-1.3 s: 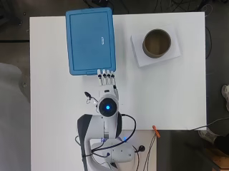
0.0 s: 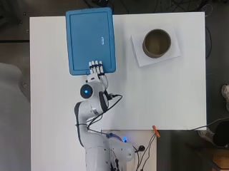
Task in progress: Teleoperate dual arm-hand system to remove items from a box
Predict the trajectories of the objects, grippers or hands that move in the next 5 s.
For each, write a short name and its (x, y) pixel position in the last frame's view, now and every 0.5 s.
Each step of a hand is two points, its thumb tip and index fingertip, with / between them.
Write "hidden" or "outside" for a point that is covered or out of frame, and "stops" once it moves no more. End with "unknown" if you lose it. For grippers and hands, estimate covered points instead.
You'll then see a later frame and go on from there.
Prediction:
blue plastic lid: (91, 41) (90, 40) (88, 26) (69, 35) (56, 83) (87, 107) (103, 102) stops
five-fingered robot hand: (87, 75)/(90, 63) (91, 72)/(90, 62) (87, 54)/(82, 45) (68, 53)/(61, 48) (56, 90)/(47, 88) (73, 122)/(61, 111) (72, 112)/(66, 93) (74, 85)/(71, 66) (78, 73)/(75, 56) (83, 60)/(79, 46) (86, 52)/(84, 38)

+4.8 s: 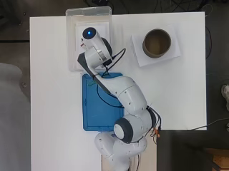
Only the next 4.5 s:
red and white snack packet: (92, 46) hidden (92, 46) (90, 44) hidden hidden (161, 46) (162, 42) hidden (152, 46)
five-fingered robot hand: (85, 53)/(82, 40) (86, 52)/(87, 36) (88, 50)/(88, 37) (86, 47)/(85, 36) (92, 44)/(92, 34) (123, 46)/(125, 37) (157, 48)/(160, 39) (148, 47)/(154, 36) (125, 54)/(139, 35) (110, 84)/(129, 64)

